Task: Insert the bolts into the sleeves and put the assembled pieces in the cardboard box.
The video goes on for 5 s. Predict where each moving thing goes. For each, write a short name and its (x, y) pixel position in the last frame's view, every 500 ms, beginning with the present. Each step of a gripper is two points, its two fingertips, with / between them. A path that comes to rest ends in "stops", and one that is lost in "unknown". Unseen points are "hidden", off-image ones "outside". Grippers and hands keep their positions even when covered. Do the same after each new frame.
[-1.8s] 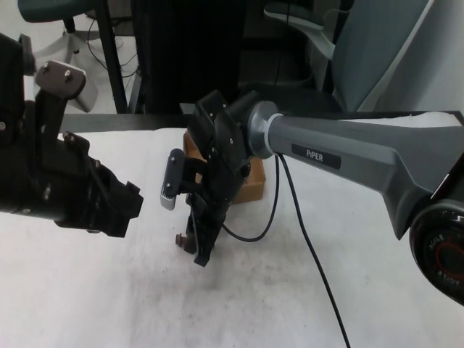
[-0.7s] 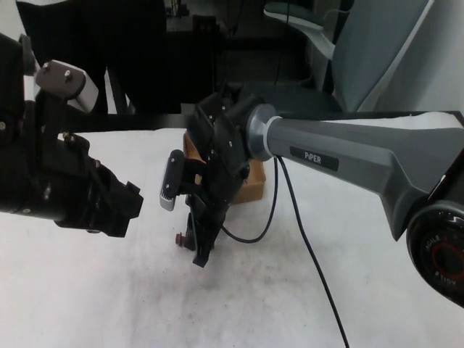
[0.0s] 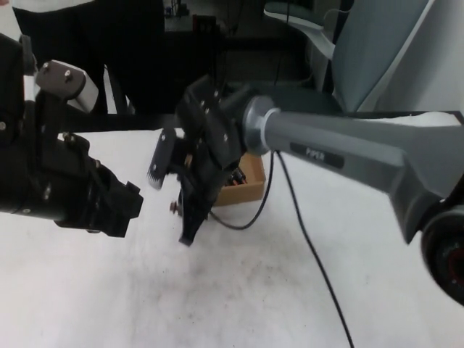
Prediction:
rusty bolt: (189, 211) (224, 106) (243, 15) hidden (244, 28) (244, 57) (231, 86) (225, 78) (221, 62) (204, 59) (204, 55)
black sleeve: hidden hidden hidden (159, 93) (182, 138) (201, 174) (217, 164) (220, 153) (219, 145) (219, 145) (217, 141)
left gripper: (140, 206)/(136, 190) (141, 156)/(137, 141) (153, 88)/(147, 74) (169, 102)/(160, 89) (190, 146)/(182, 132) (208, 182)/(201, 167) (225, 172)/(219, 156) (228, 161)/(222, 145) (228, 153)/(221, 136) (228, 153)/(221, 136) (225, 149)/(219, 133)
right gripper: (183, 216)/(186, 205) (216, 110)/(220, 99) (233, 21)/(238, 9) outside (241, 11)/(249, 1) (242, 49)/(248, 30) (227, 80)/(235, 67) (220, 72)/(228, 60) (217, 55)/(225, 43) (199, 52)/(209, 41) (199, 50)/(209, 37)

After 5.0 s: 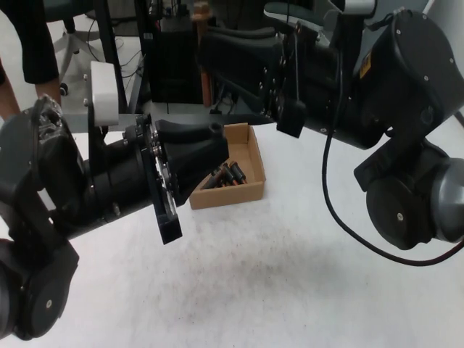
rusty bolt: (204, 55) (204, 61) (206, 63) (212, 59) (212, 58) (210, 60) (207, 63) (207, 72) (208, 80) (211, 111) (213, 128)
black sleeve: (217, 141) (216, 134) (215, 130) (215, 128) (214, 125) stops
left gripper: (225, 149)/(219, 133) (225, 141)/(218, 125) (225, 136)/(218, 121) (224, 134)/(217, 119) (223, 131)/(215, 117) (223, 131)/(215, 116) (223, 130)/(216, 116) (223, 129)/(215, 115) stops
right gripper: (199, 50)/(209, 37) (197, 57)/(207, 43) (200, 59)/(210, 44) (206, 55)/(216, 41) (206, 54)/(216, 40) (204, 56)/(214, 42) (201, 58)/(211, 44) (200, 66)/(210, 49) (199, 71)/(209, 53) (202, 66)/(212, 49) outside

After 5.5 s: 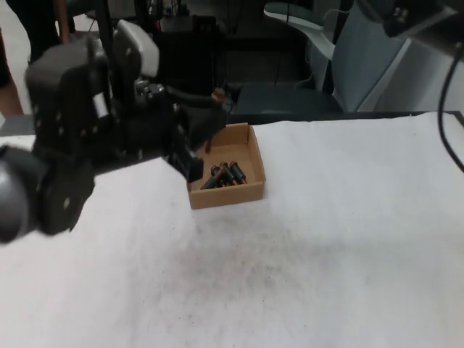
rusty bolt: (213, 120) (219, 127) (207, 143) hidden hidden hidden (200, 165) stops
black sleeve: (214, 117) (220, 125) (208, 141) hidden hidden hidden (199, 166) stops
left gripper: (223, 120)/(215, 108) (227, 130)/(217, 120) (212, 151)/(201, 142) (207, 165)/(195, 157) (210, 166)/(192, 156) (210, 167)/(188, 155) (201, 159)/(181, 148) (175, 161)/(155, 152) (152, 291)/(134, 285) (154, 285)/(137, 280) (157, 278)/(139, 275)
right gripper: outside outside (387, 77)/(398, 64) (384, 79)/(395, 65) (385, 75)/(396, 62) (376, 84)/(387, 70) (358, 121)/(367, 108) (331, 223)/(335, 211) (314, 204)/(325, 182) (314, 197)/(324, 177) (313, 190)/(323, 171)

